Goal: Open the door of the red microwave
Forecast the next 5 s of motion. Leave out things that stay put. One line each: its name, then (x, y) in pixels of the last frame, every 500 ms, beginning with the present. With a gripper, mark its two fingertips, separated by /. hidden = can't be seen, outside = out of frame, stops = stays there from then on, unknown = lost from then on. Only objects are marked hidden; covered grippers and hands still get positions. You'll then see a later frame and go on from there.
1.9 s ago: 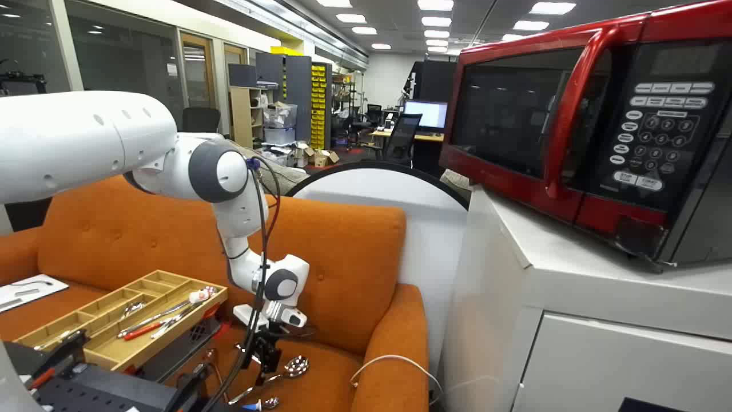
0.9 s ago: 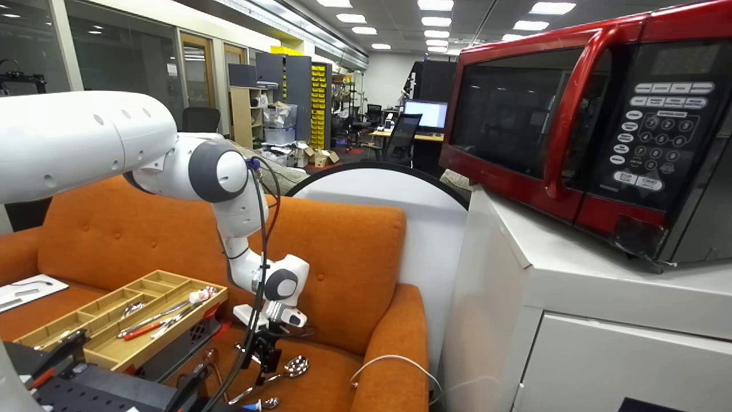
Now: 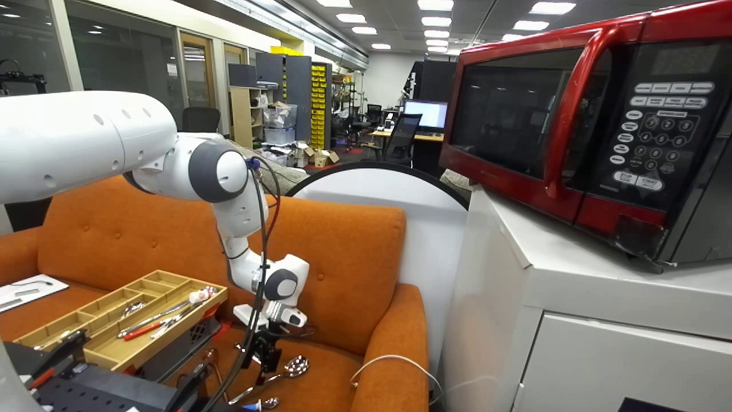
gripper: (260, 384)/(245, 369) (273, 375)/(261, 360) (285, 370)/(275, 353) (286, 370)/(276, 353) (302, 354)/(293, 336) (309, 336)/(301, 316) (305, 307)/(297, 287) (305, 309)/(297, 289) (330, 276)/(324, 257) (336, 249)/(334, 228) (333, 247)/(332, 226)

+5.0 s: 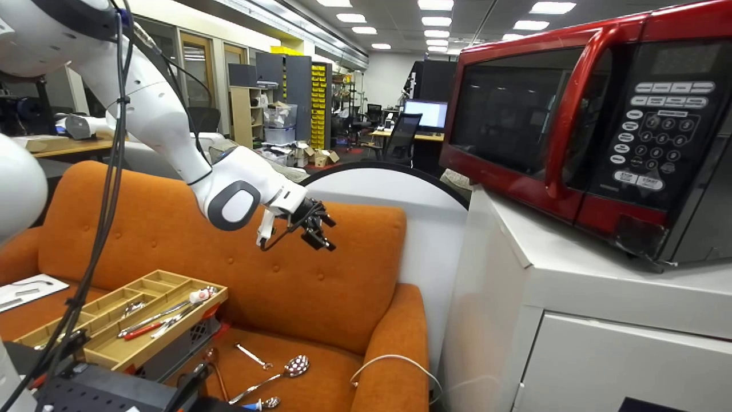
gripper: (333, 247)/(332, 226) (336, 243)/(335, 221) (335, 218)/(336, 195) (340, 197)/(342, 170) (346, 197)/(349, 169) (368, 180)/(376, 143) (371, 170)/(385, 119) (371, 166)/(385, 114) (375, 165)/(388, 115) (405, 129)/(418, 85) (415, 126)/(428, 81)

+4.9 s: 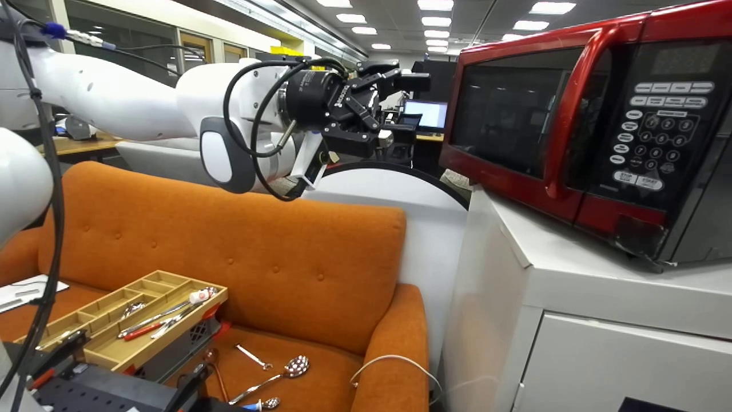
gripper: (415, 126)/(428, 81) (429, 124)/(441, 87) (517, 78)/(524, 54) (516, 77)/(522, 54) (497, 57)/(493, 49) (490, 3)/(483, 17) outside/(488, 16) (494, 1)/(488, 19) (479, 35)/(473, 50) (502, 46)/(499, 64) (537, 70)/(533, 84)

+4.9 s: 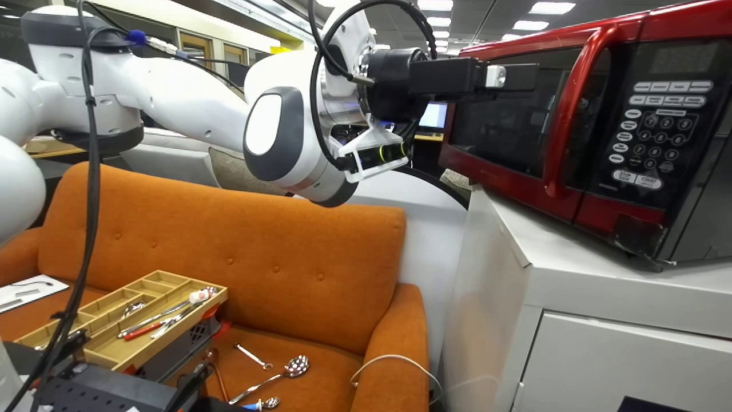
gripper: (537, 68)/(533, 83) (537, 71)/(533, 85) (534, 106)/(519, 115) (565, 121)/(542, 127) (569, 135)/(539, 134) (566, 152)/(533, 146) (563, 156)/(529, 148) (562, 147)/(530, 141) (576, 143)/(545, 138) (575, 153)/(554, 148) (571, 156)/(563, 153)

